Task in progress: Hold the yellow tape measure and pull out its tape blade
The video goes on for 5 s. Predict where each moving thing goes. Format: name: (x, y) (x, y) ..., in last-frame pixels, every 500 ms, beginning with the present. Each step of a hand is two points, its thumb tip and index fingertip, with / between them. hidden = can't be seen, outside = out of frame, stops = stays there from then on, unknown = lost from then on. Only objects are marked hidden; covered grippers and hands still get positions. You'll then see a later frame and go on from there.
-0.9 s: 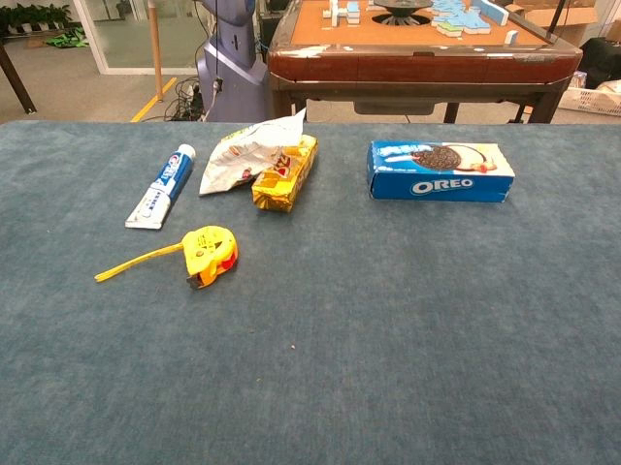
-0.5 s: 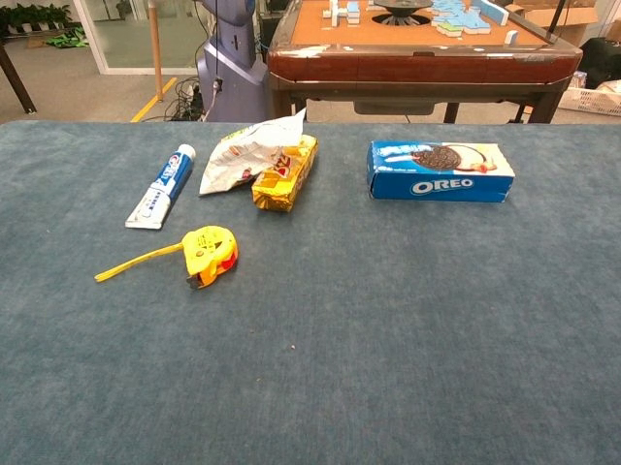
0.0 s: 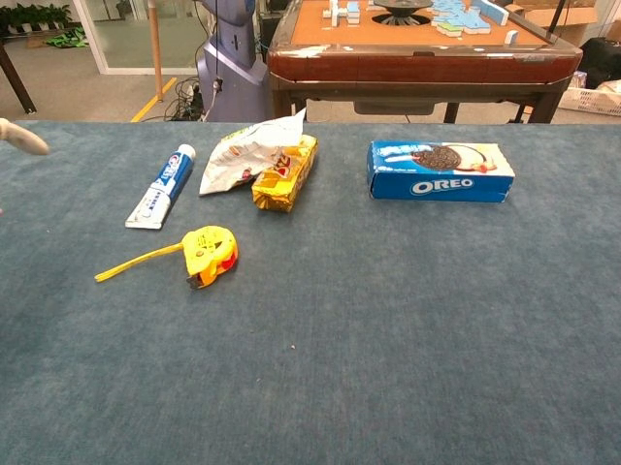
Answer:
yellow tape measure: (210, 255) (210, 255) (210, 255) (208, 256) (180, 268) (171, 271) (171, 271) (171, 271) (171, 271) (172, 270) (179, 261)
left robot hand: (1, 211)/(48, 152) (143, 231)/(189, 182) (214, 256)/(250, 216) (216, 268)/(242, 235) (176, 274)/(201, 244) (139, 272)/(180, 227) (141, 282)/(182, 226) (146, 289)/(184, 230) (151, 295)/(182, 241) (159, 294)/(182, 245) (170, 283)/(186, 238)

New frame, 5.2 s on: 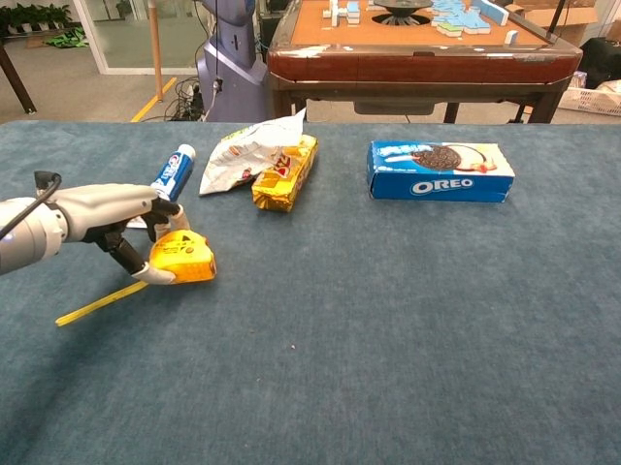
yellow tape measure: (182, 257) (210, 185) (232, 132) (242, 126) (249, 130) (252, 133) (248, 136) (242, 139) (239, 136) (237, 140) (224, 154)
left robot hand: (175, 278)/(187, 233) (202, 202)/(205, 163) (225, 149)/(221, 117) (236, 143)/(228, 111) (245, 147)/(235, 116) (250, 150)/(239, 118) (246, 153)/(234, 122) (238, 155)/(226, 123) (234, 151)/(223, 120) (233, 156)/(222, 124) (219, 170)/(211, 137)
right robot hand: outside outside (433, 130)/(403, 17) (320, 116)/(306, 4) (293, 117)/(284, 12) (275, 121)/(268, 18) (273, 116)/(269, 21) (281, 109)/(278, 28) (287, 93)/(288, 74) (298, 77)/(295, 67) (334, 41)/(327, 35)

